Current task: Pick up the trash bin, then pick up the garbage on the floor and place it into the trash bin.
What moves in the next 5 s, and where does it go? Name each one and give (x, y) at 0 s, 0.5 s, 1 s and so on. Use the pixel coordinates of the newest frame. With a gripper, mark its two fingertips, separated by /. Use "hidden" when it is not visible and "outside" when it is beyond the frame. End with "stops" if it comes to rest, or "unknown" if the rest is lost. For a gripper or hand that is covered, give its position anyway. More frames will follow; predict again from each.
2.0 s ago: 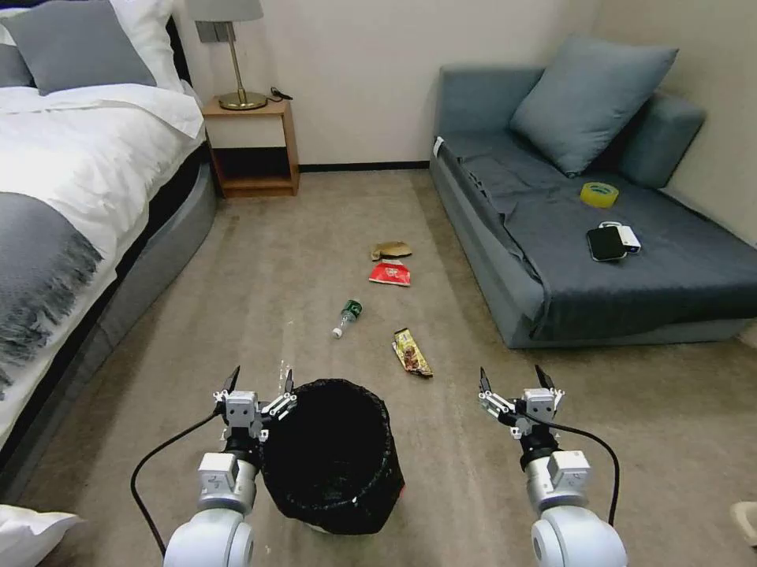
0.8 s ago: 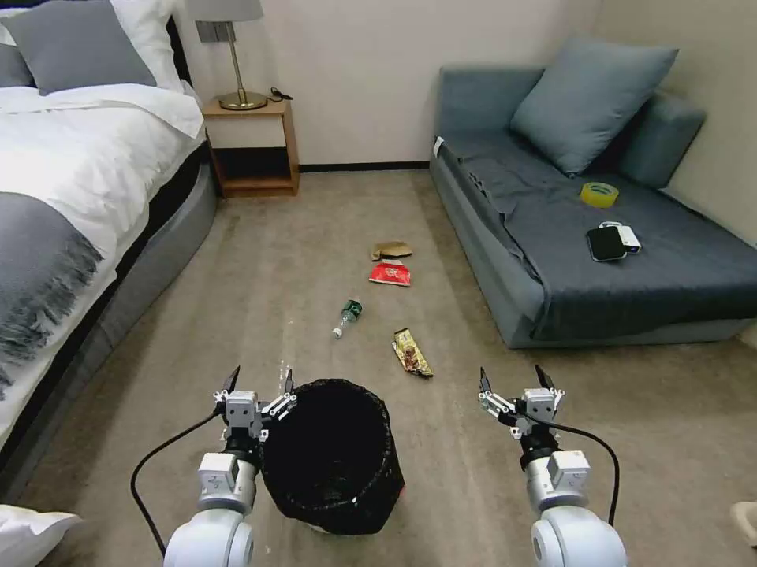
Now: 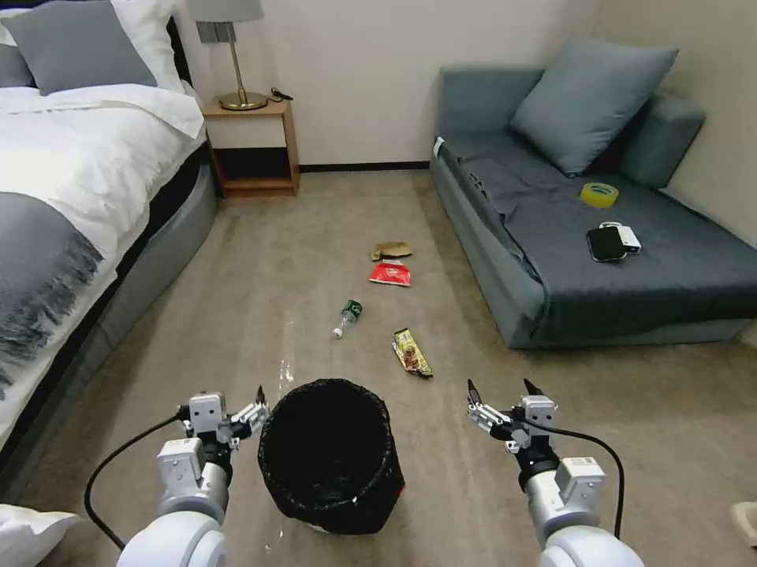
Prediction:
black-lined trash bin: (332, 456) (332, 456) (332, 456) (332, 456) (334, 458) (319, 451) (310, 422) (282, 406) (275, 400) (272, 397) (269, 394)
gold snack wrapper: (412, 353) (412, 353) (412, 353) (412, 353) (412, 353) (412, 353) (412, 353) (412, 353) (412, 359) (413, 365) (414, 375)
clear plastic bottle with green label: (348, 318) (348, 318) (348, 318) (348, 318) (348, 318) (348, 318) (348, 318) (348, 318) (348, 322) (348, 328) (348, 335)
robot's left gripper: (202, 397)/(261, 390) (232, 432)/(286, 426) (241, 448)/(287, 439) (263, 446)/(280, 443) (272, 446)/(274, 445) (263, 426)/(265, 426) (250, 402)/(252, 402) (218, 389)/(220, 389) (210, 385)/(212, 384) stops
robot's right gripper: (527, 385)/(471, 385) (524, 383)/(469, 385) (520, 380)/(466, 382) (519, 378)/(466, 379) (519, 379)/(465, 379) (519, 377)/(464, 377) (534, 375)/(474, 382) (527, 377)/(468, 387) (523, 378)/(463, 389) (517, 380)/(460, 392) (515, 380)/(458, 393)

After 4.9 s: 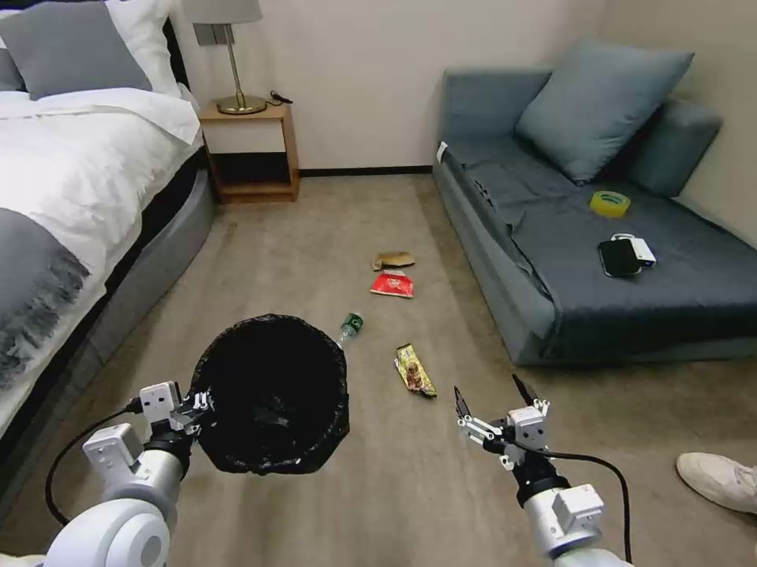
black-lined trash bin: (270, 395) (267, 394) (265, 393) (263, 392) (262, 391) (263, 392) (266, 400) (265, 402) (261, 403) (256, 405) (247, 406)
gold snack wrapper: (414, 371) (416, 392) (418, 413) (420, 435) (422, 454) (423, 468) stops
clear plastic bottle with green label: (348, 332) (346, 349) (345, 366) (344, 383) (342, 398) (342, 409) stops
robot's left gripper: (207, 383)/(209, 383) (203, 381)/(206, 381) (200, 381)/(203, 381) (200, 382)/(203, 381) (198, 382)/(201, 381) (200, 383)/(203, 382) (204, 390)/(207, 390) (205, 391)/(207, 390) (202, 394)/(204, 393) (194, 397)/(197, 397) (186, 399)/(189, 398)
robot's right gripper: (516, 380)/(458, 392) (513, 381)/(456, 393) (510, 383)/(453, 395) (504, 386)/(448, 398) (493, 392)/(439, 404) (483, 391)/(432, 406) (467, 420)/(432, 449) (468, 438)/(446, 476) (459, 454)/(445, 496) (441, 474)/(430, 518) (439, 472)/(427, 515)

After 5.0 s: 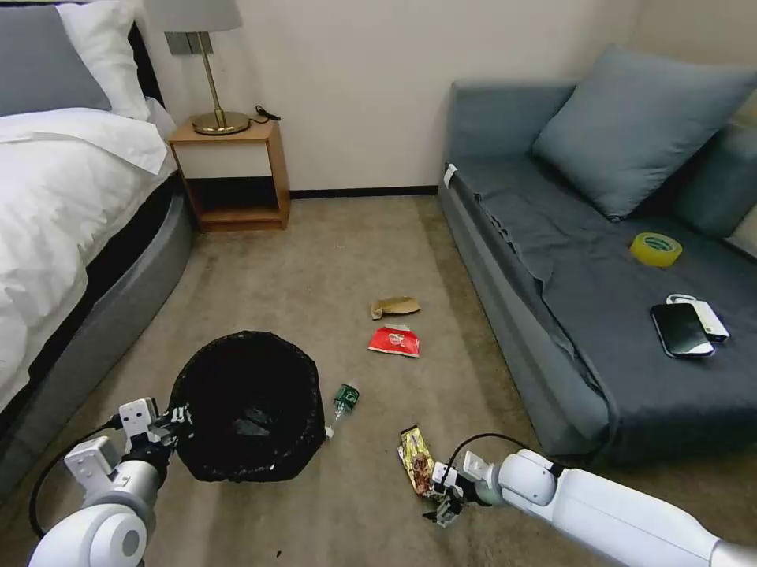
black-lined trash bin: (247, 406) (248, 405) (258, 403) (273, 401) (292, 407) (314, 413) (322, 416) (317, 414) (310, 409) (302, 404) (290, 398)
gold snack wrapper: (423, 468) (422, 464) (415, 433) (406, 385) (388, 324) (326, 347) (292, 382) (301, 396) (301, 422) (296, 436) (284, 431)
robot's left gripper: (186, 399)/(189, 398) (186, 396)/(188, 395) (188, 396)/(191, 395) (207, 389)/(209, 389) (237, 392)/(239, 392) (259, 397)/(260, 397) (266, 397)/(268, 397) (263, 395)/(265, 395) (255, 392)/(257, 391) (244, 389)/(246, 389) (231, 387)/(233, 386)
robot's right gripper: (439, 472)/(427, 515) (438, 485)/(432, 507) (439, 494)/(438, 494) (429, 440)/(429, 441) (413, 355)/(413, 355) (353, 393)/(353, 393) (327, 424)/(327, 424) (335, 423)/(332, 431) (372, 388)/(353, 424) (467, 336)/(419, 363) (502, 384)/(444, 397)

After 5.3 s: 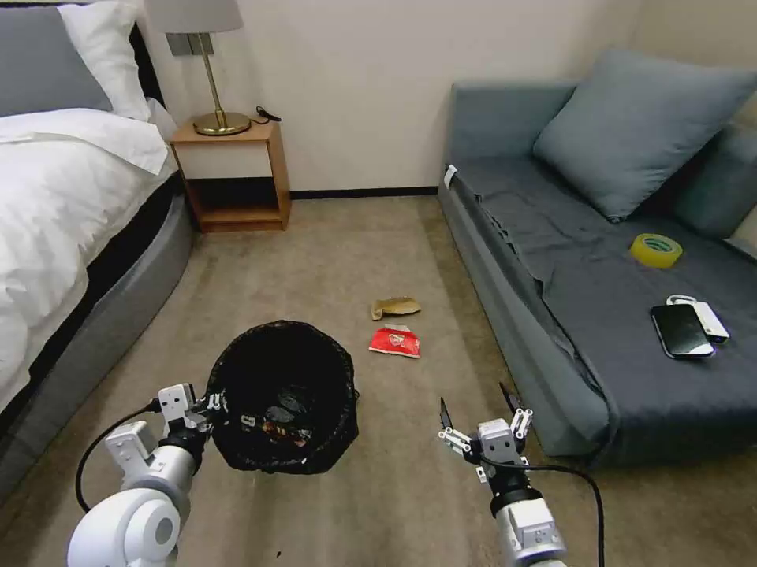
black-lined trash bin: (282, 397) (273, 394) (265, 392) (257, 390) (250, 389) (247, 386) (246, 385) (246, 386) (245, 390) (245, 394) (241, 395)
gold snack wrapper: (276, 430) (269, 427) (262, 425) (255, 423) (248, 421) (244, 418) (244, 416) (243, 417) (242, 421) (241, 425) (235, 426)
clear plastic bottle with green label: (342, 409) (342, 412) (342, 415) (342, 420) (340, 439) (338, 462) (336, 491) (334, 516) (333, 532) (332, 548) (331, 554)
robot's left gripper: (223, 385)/(225, 385) (216, 382)/(218, 382) (207, 381)/(209, 380) (196, 381)/(198, 380) (187, 379)/(189, 378) (185, 377)/(187, 376) (183, 376)/(185, 376) (183, 374)/(185, 374) (181, 377)/(183, 376) (189, 378)/(191, 378) (180, 387)/(182, 386)
robot's right gripper: (503, 389)/(445, 404) (498, 391)/(440, 408) (493, 394)/(435, 413) (486, 398)/(429, 418) (482, 401)/(426, 421) (480, 401)/(424, 421) (479, 402)/(423, 422) (477, 403)/(421, 422) (472, 406)/(417, 427) (420, 449)/(370, 470) (371, 513)/(324, 530)

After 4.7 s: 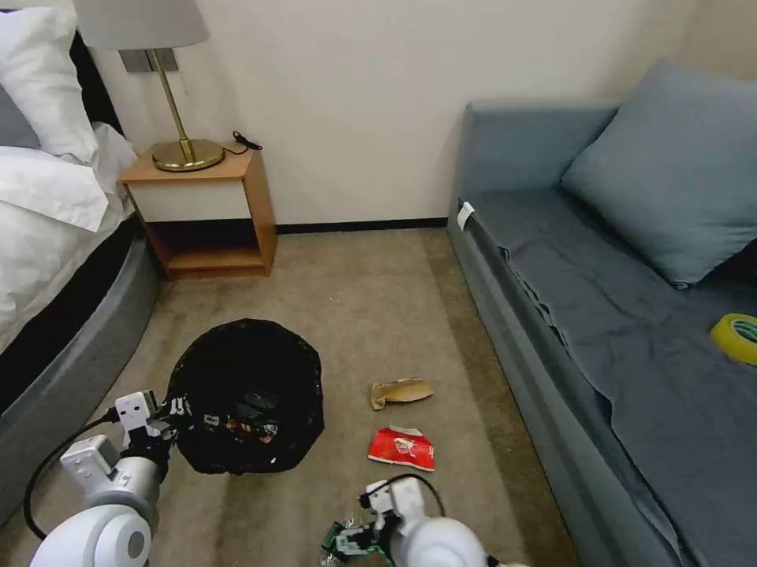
black-lined trash bin: (245, 396) (238, 395) (252, 387) (261, 385) (260, 384) stops
gold snack wrapper: (240, 426) (232, 426) (247, 417) (257, 413) (255, 413) stops
robot's left gripper: (189, 385)/(191, 385) (176, 388)/(178, 388) (191, 379)/(193, 379) (200, 375)/(202, 374) (198, 373)/(200, 373) (198, 374)/(200, 373) (195, 374)/(197, 373) (199, 371)/(201, 370) (200, 370)/(202, 369) (196, 372)/(198, 372) (194, 372)/(196, 372)
robot's right gripper: (394, 510)/(347, 530) (373, 519)/(326, 535) (371, 538)/(325, 555) (373, 527)/(328, 544) (378, 519)/(335, 537) (365, 524)/(333, 537) (369, 494)/(352, 501) (426, 494)/(391, 518) (422, 524)/(385, 555) (390, 522)/(351, 552) (372, 509)/(333, 539)

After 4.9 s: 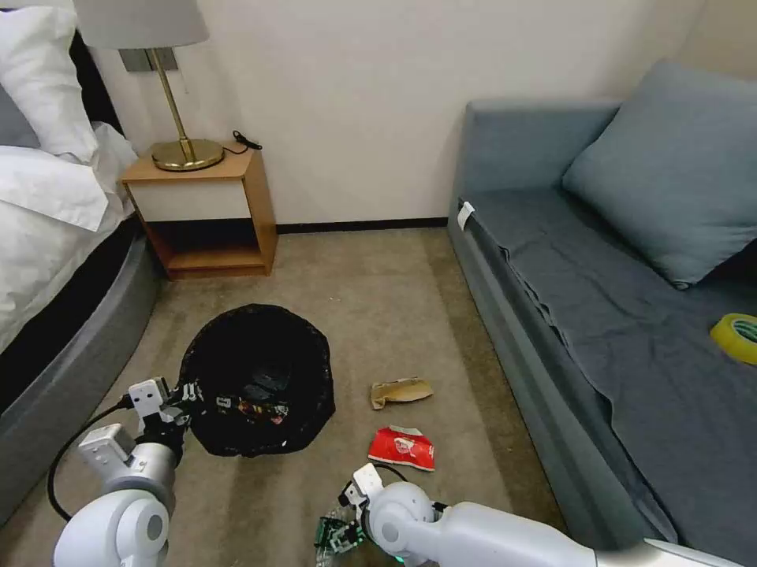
black-lined trash bin: (257, 380) (255, 380) (253, 380) (251, 380) (250, 380) (249, 380) (248, 382) (246, 386) (247, 391) (257, 393) (267, 394)
gold snack wrapper: (252, 409) (251, 408) (249, 408) (247, 409) (246, 409) (245, 409) (244, 411) (243, 417) (243, 423) (255, 425) (266, 427)
clear plastic bottle with green label: (328, 549) (328, 549) (328, 549) (328, 549) (330, 549) (341, 530) (358, 485) (365, 404) (359, 327) (328, 339) (296, 352)
robot's left gripper: (195, 372)/(197, 372) (194, 372)/(196, 372) (191, 375)/(193, 375) (190, 373)/(192, 373) (189, 373)/(191, 373) (188, 373)/(190, 373) (188, 374)/(190, 373) (180, 381)/(182, 380) (190, 385)/(193, 384) (212, 387)/(213, 386) (219, 389)/(221, 388)
robot's right gripper: (377, 510)/(337, 540) (359, 512)/(319, 545) (349, 519)/(308, 552) (354, 518)/(315, 549) (352, 522)/(316, 551) (340, 528)/(328, 538) (351, 468)/(343, 473) (373, 388)/(365, 391) (358, 291)/(350, 293) (284, 282)/(274, 286) (262, 325)/(252, 331)

